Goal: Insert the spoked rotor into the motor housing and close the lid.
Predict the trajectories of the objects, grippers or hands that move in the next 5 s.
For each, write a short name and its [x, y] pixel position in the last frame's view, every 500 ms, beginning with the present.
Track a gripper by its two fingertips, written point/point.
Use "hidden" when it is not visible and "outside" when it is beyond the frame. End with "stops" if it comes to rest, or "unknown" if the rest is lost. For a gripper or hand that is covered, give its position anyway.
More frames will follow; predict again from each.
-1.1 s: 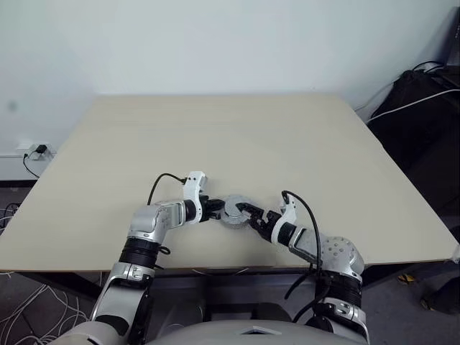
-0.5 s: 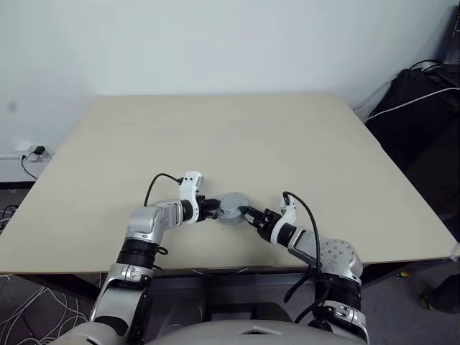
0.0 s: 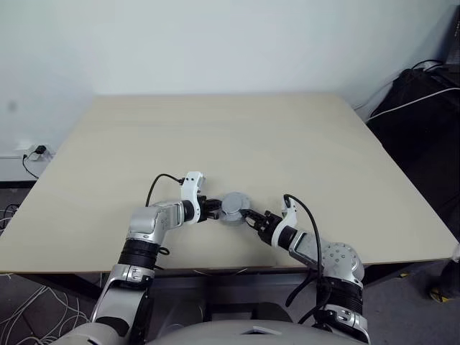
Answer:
grey round motor housing with lid: [234, 208] [233, 208] [231, 202] [225, 193] [215, 195] [208, 204] [208, 205] [204, 202] [173, 178] [172, 171] [172, 166]
left gripper: [222, 203]/[218, 216] [214, 204]/[212, 220] [203, 207]/[201, 224] [204, 204]/[202, 218] [203, 198]/[206, 213] [206, 198]/[205, 214] [205, 200]/[204, 214] [201, 198]/[199, 212] [172, 174]/[172, 188] [171, 165]/[171, 178] [171, 157]/[171, 171]
right gripper: [244, 218]/[239, 210] [243, 218]/[239, 210] [242, 213]/[238, 204] [238, 205]/[233, 195] [229, 206]/[224, 196] [224, 215]/[218, 206] [225, 214]/[220, 204] [229, 210]/[227, 198] [229, 206]/[251, 193] [230, 209]/[252, 196] [231, 211]/[253, 199]

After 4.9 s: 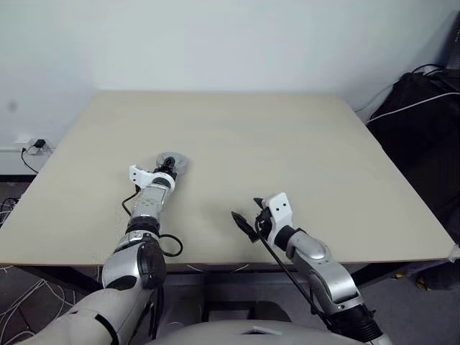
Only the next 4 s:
grey round motor housing with lid: [172, 165] [172, 170] [169, 177] stops
left gripper: [171, 157]/[171, 170] [171, 157]/[171, 176] [175, 172]/[170, 189] [166, 194]/[178, 205] [152, 213]/[183, 213] [157, 214]/[189, 217] [160, 216]/[193, 222] [157, 220]/[190, 224] [155, 222]/[188, 225]
right gripper: [231, 211]/[254, 198] [230, 212]/[252, 199] [229, 212]/[252, 200] [238, 208]/[261, 198] [248, 203]/[275, 196] [264, 209]/[293, 203] [280, 214]/[311, 210] [280, 218]/[310, 213] [280, 218]/[310, 213]

